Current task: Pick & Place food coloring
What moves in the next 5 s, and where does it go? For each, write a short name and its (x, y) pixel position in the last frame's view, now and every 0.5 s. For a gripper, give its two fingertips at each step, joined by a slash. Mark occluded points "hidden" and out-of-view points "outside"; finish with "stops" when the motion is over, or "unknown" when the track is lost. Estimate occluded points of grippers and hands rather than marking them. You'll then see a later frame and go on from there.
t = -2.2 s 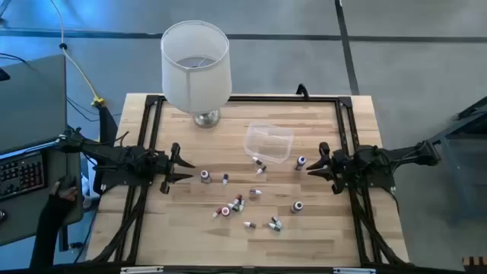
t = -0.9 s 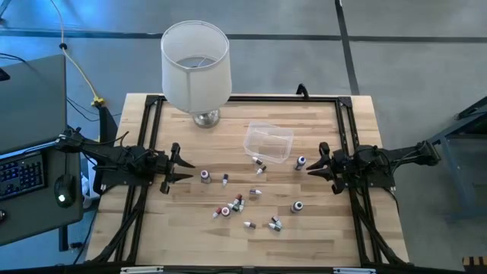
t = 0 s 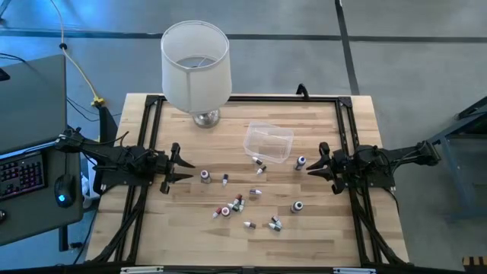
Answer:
robot's left gripper: (195, 169)/(194, 176) (195, 169)/(194, 176) (195, 169)/(194, 176) (195, 169)/(194, 176) (195, 169)/(194, 176) (195, 169)/(194, 176) (195, 169)/(194, 176) (195, 169)/(194, 176) (192, 153)/(192, 160) (191, 147)/(191, 154) (191, 148)/(191, 154)
robot's right gripper: (308, 173)/(306, 169) (308, 173)/(306, 169) (308, 173)/(306, 169) (308, 173)/(306, 169) (308, 173)/(306, 169) (308, 173)/(306, 169) (308, 173)/(306, 169) (308, 172)/(307, 169) (311, 160)/(311, 156) (302, 157)/(302, 154) (298, 160)/(299, 157)

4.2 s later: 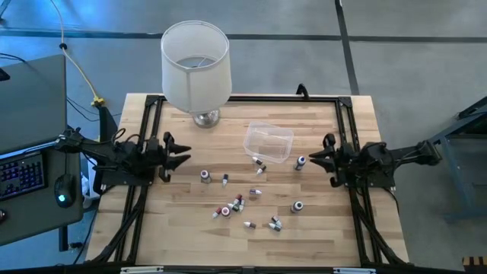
blue food coloring bottle: (300, 163) (300, 163) (300, 163) (300, 163) (300, 164) (300, 164) (298, 159) (292, 147) (287, 134) stops
robot's right gripper: (310, 160)/(309, 156) (300, 158)/(300, 155) (298, 159)/(299, 156) (298, 158)/(299, 155) (298, 157)/(299, 154) (299, 161)/(300, 158) (298, 160)/(299, 158) (300, 135)/(301, 133) (286, 128)/(288, 126) (284, 129)/(286, 127) (284, 130)/(285, 129)

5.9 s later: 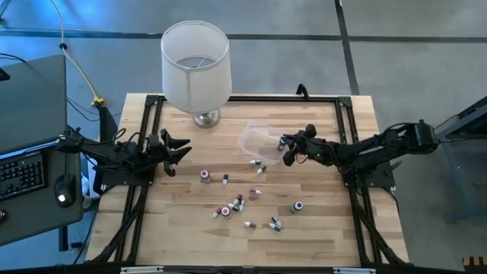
dark food coloring bottle: (297, 207) (297, 207) (297, 207) (297, 207) (298, 207) (297, 208) (284, 179) (278, 151) (281, 147) stops
robot's right gripper: (282, 137)/(283, 136) (279, 135)/(282, 132) (294, 194)/(290, 190) (297, 213)/(293, 209) (296, 214)/(292, 210) (294, 211)/(292, 209) (282, 196)/(282, 195) (278, 141)/(278, 140) stops

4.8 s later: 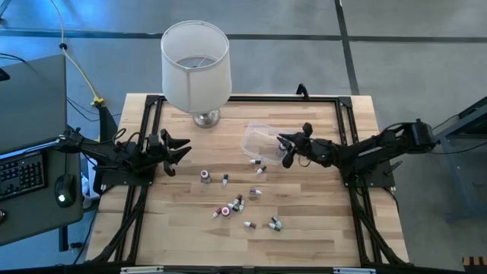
red food coloring bottle: (226, 212) (226, 212) (226, 212) (226, 212) (226, 212) (226, 212) (225, 212) (225, 207) (243, 188) (267, 166) (281, 153)
robot's right gripper: (277, 137)/(279, 135) (260, 167)/(259, 162) (226, 198)/(224, 193) (222, 214)/(220, 210) (221, 214)/(220, 210) (220, 214)/(219, 210) (222, 213)/(221, 209) (221, 209)/(220, 207) (257, 160)/(258, 158) (276, 148)/(277, 147) (279, 150)/(280, 148)

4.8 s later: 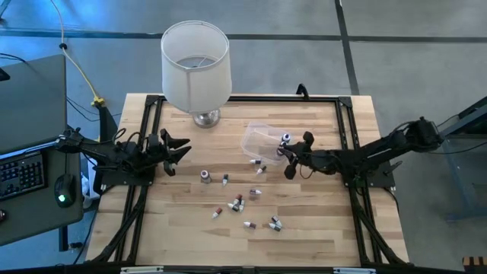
brown food coloring bottle: (205, 177) (205, 177) (205, 177) (205, 177) (205, 177) (208, 177) (209, 178) (209, 178) (209, 178) (210, 177) (228, 158)
robot's left gripper: (190, 141)/(191, 147) (190, 141)/(191, 147) (190, 141)/(191, 147) (193, 146)/(194, 153) (198, 158)/(199, 165) (205, 166)/(205, 172) (207, 166)/(207, 173) (208, 170)/(208, 177) (211, 170)/(211, 177) (212, 171)/(212, 173) (231, 149)/(231, 150)
robot's right gripper: (278, 148)/(279, 147) (279, 152)/(281, 150) (279, 155)/(280, 152) (274, 152)/(276, 146) (276, 169)/(276, 163) (276, 170)/(276, 164) (276, 170)/(276, 164) (276, 170)/(276, 164) (276, 170)/(276, 164) (277, 175)/(276, 169) (291, 198)/(289, 194)

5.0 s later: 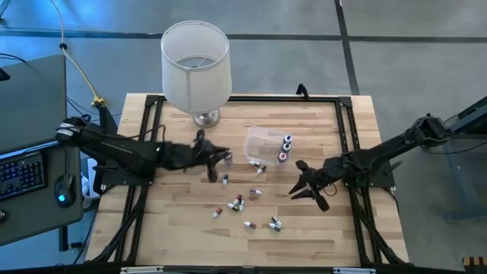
brown food coloring bottle: (228, 158) (263, 147) (278, 140) stops
robot's left gripper: (231, 149)/(231, 150) (269, 137)/(270, 138) (283, 132)/(283, 133) (282, 128)/(283, 130) (282, 129)/(283, 131) (289, 128)/(290, 130) (255, 128)/(255, 128) (226, 159)/(226, 159) (227, 171)/(227, 171) (230, 179)/(230, 179) (229, 178)/(228, 184)
robot's right gripper: (291, 198)/(289, 194) (306, 206)/(303, 203) (305, 205)/(302, 202) (304, 205)/(302, 201) (303, 203)/(301, 200) (301, 200)/(299, 196) (285, 185)/(285, 181) (267, 201)/(266, 197) (274, 216)/(274, 212) (275, 222)/(276, 218) (274, 219)/(275, 216)

